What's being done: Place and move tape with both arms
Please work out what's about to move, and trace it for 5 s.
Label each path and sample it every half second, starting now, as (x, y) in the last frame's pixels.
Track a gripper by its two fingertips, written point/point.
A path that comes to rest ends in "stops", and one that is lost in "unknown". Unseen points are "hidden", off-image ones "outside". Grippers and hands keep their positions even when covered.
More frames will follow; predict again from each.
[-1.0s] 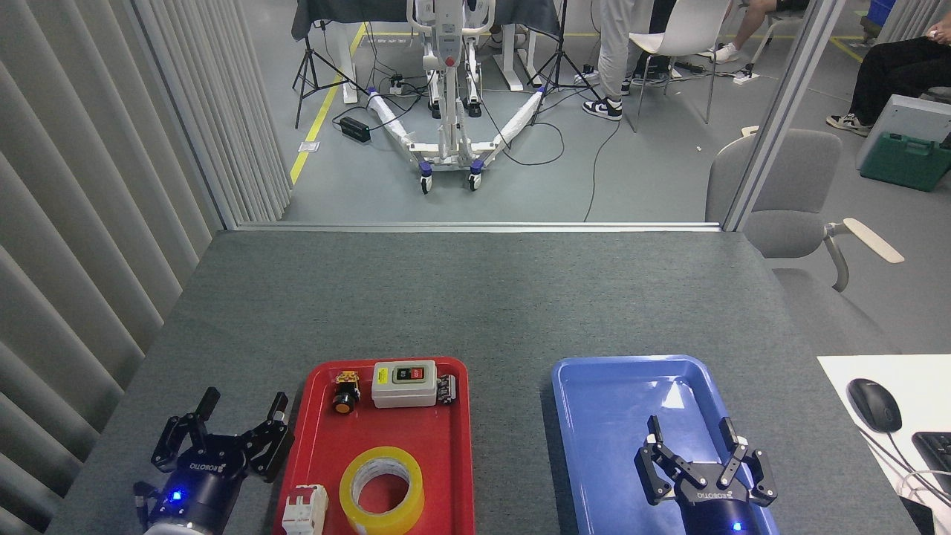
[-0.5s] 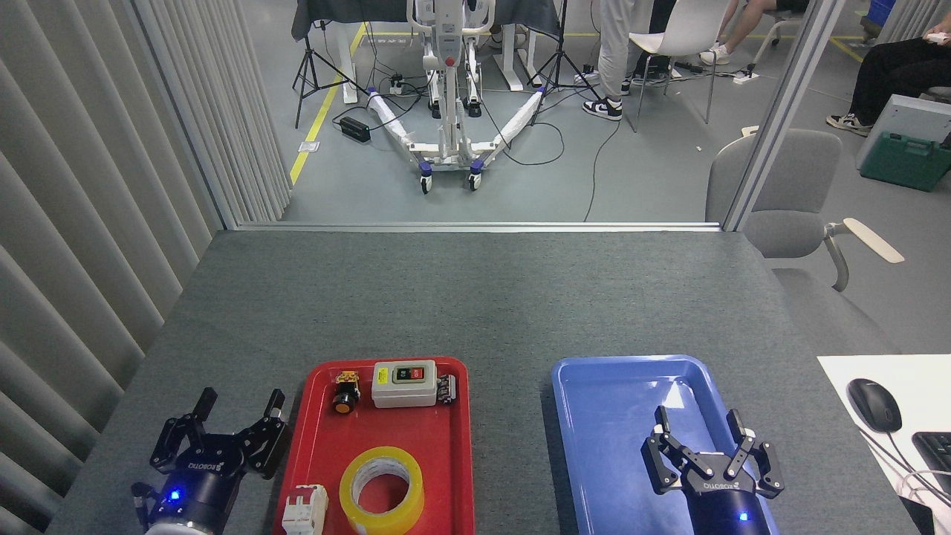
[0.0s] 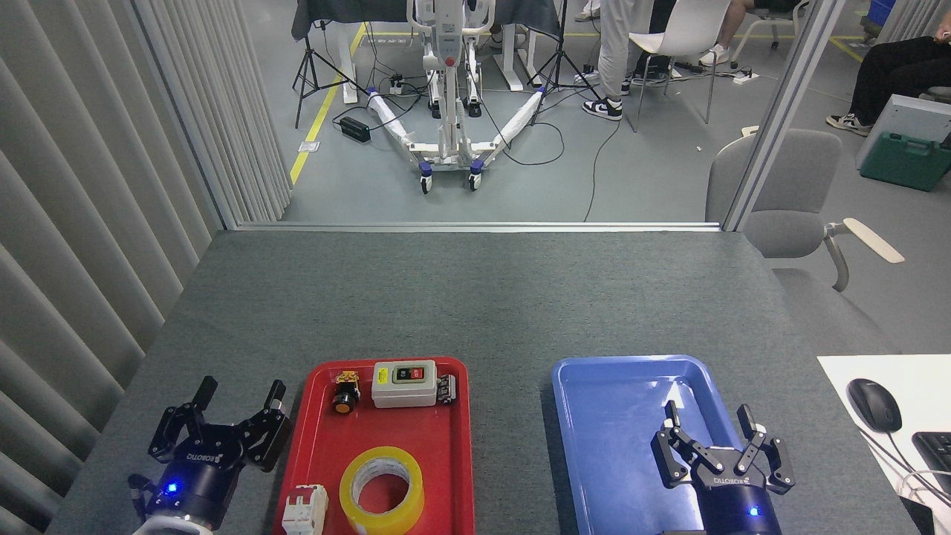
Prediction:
yellow tape roll: (382, 490) (382, 490) (382, 490) (382, 490) (382, 490) (388, 492) (411, 461) (491, 429) (551, 424) (586, 430) (612, 445)
robot's left gripper: (219, 375)/(282, 380) (288, 371)/(344, 389) (325, 399)/(375, 427) (362, 421)/(406, 453) (361, 446)/(400, 476) (375, 470)/(375, 470) (392, 442)/(392, 442) (485, 390)/(485, 390) (551, 406)/(551, 406) (588, 412)/(588, 412) (601, 422)/(601, 422)
robot's right gripper: (737, 406)/(670, 403) (745, 409)/(678, 406) (743, 408)/(676, 406) (741, 408)/(675, 406) (739, 410)/(672, 408) (732, 418)/(667, 416) (730, 411)/(665, 409) (745, 430)/(677, 430) (773, 442)/(702, 444) (693, 463)/(656, 520) (667, 484)/outside

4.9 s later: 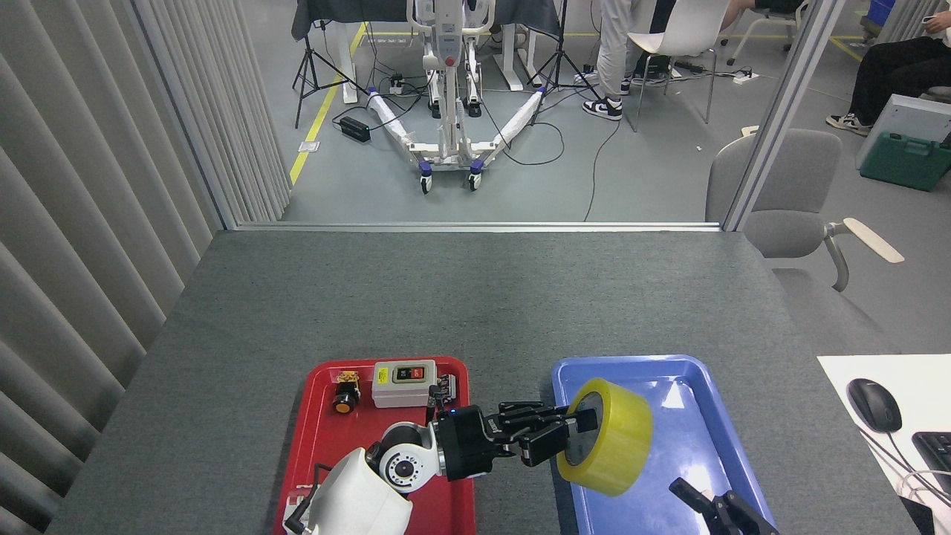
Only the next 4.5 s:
yellow tape roll: (605, 437) (635, 473) (639, 509) (723, 489) (775, 437) (708, 471) (686, 468) (676, 462) stops
robot's left gripper: (593, 414)/(593, 414) (624, 449)/(624, 449) (617, 450)/(639, 482) (568, 394)/(591, 417) (417, 324)/(448, 336) (330, 337)/(381, 347) (296, 346)/(351, 350) (305, 371)/(357, 371) (285, 356)/(338, 358) (267, 375)/(325, 380)
robot's right gripper: (672, 484)/outside (637, 496)/outside (600, 532)/outside (680, 504)/(668, 518) (731, 437)/(731, 437) (673, 465)/(673, 465) (672, 462)/(629, 451) (688, 458)/(630, 446) (776, 390)/(708, 393) (766, 416)/(700, 417)

